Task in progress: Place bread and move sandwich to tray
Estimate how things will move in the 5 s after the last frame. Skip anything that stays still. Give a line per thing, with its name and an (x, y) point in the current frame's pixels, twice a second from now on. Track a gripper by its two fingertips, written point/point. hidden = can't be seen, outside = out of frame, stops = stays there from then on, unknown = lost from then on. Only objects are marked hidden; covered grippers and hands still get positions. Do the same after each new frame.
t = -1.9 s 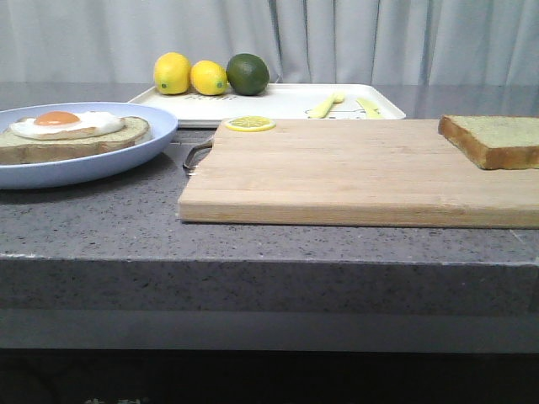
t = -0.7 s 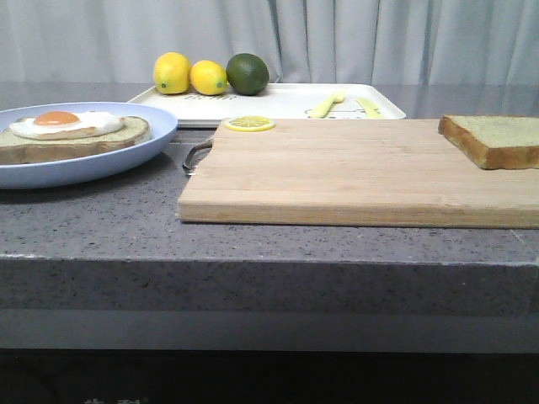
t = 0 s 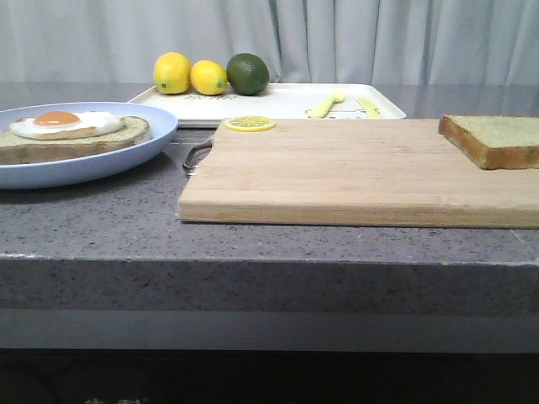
plain bread slice: (500, 141) (500, 141) (500, 141) (500, 141) (500, 141) (501, 133) (503, 115) (505, 98) (472, 54) (289, 10) (90, 18)

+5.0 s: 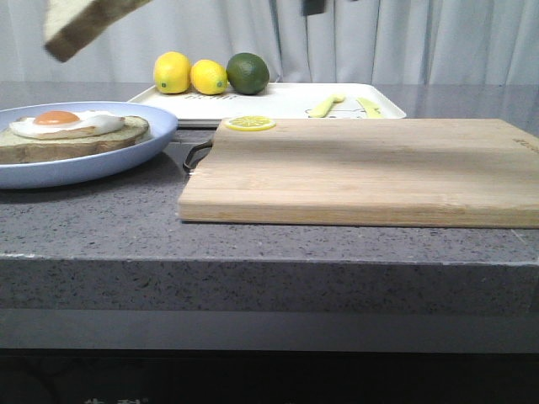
plain bread slice: (91, 17) (49, 59) (47, 79) (66, 104) (70, 107) (70, 107) (70, 107) (70, 107) (71, 105) (72, 103) (102, 78)
light blue plate: (72, 146) (72, 146) (72, 146) (72, 146) (72, 146) (72, 146) (72, 146) (72, 146) (74, 146) (76, 145) (106, 118)
bread slice with fried egg: (71, 138) (71, 138) (71, 138) (71, 138) (71, 138) (71, 138) (71, 138) (71, 138) (72, 137) (73, 137) (106, 111)
right gripper: outside (70, 37)/(86, 52) (66, 33)/(90, 64) (102, 34)/(137, 70) outside outside outside outside outside outside outside

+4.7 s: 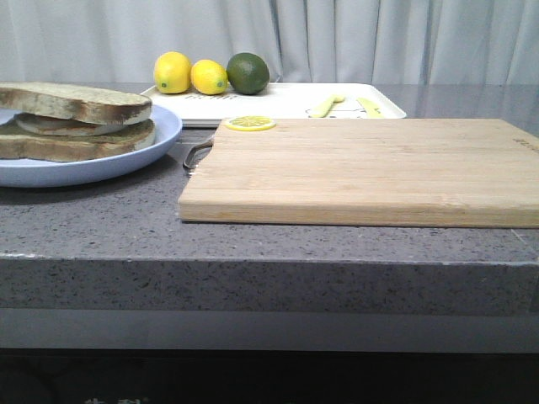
plain bread slice: (72, 102) (123, 61) (173, 20) (187, 41) (191, 70) stops
light blue plate: (77, 145) (127, 98) (177, 51) (187, 70) (187, 98) stops
bread slice with fried egg: (74, 136) (128, 92) (182, 48) (193, 64) (194, 88) stops
left gripper: outside outside (122, 53)/(115, 61) (127, 60)/(112, 74) (131, 67)/(109, 88) outside outside outside outside outside outside

